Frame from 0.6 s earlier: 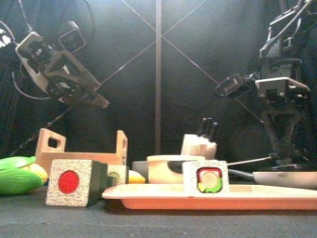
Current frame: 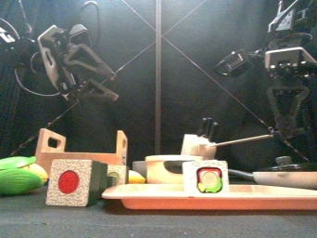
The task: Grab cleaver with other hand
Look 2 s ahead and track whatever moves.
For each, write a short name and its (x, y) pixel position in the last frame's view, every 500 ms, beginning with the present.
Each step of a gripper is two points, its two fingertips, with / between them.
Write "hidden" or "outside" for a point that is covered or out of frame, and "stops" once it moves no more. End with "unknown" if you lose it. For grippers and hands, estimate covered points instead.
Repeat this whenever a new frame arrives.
toy cleaver with black handle: (253, 139) (211, 107) (188, 91) (182, 89) (179, 92)
left gripper: (115, 76)/(118, 97) (130, 61)/(128, 85) (148, 71)/(144, 94) (157, 72)/(153, 95) (156, 80)/(155, 83)
right gripper: (284, 137)/(289, 136) (238, 112)/(243, 111) (213, 99)/(218, 100) (208, 98)/(213, 99) (208, 99)/(213, 100)

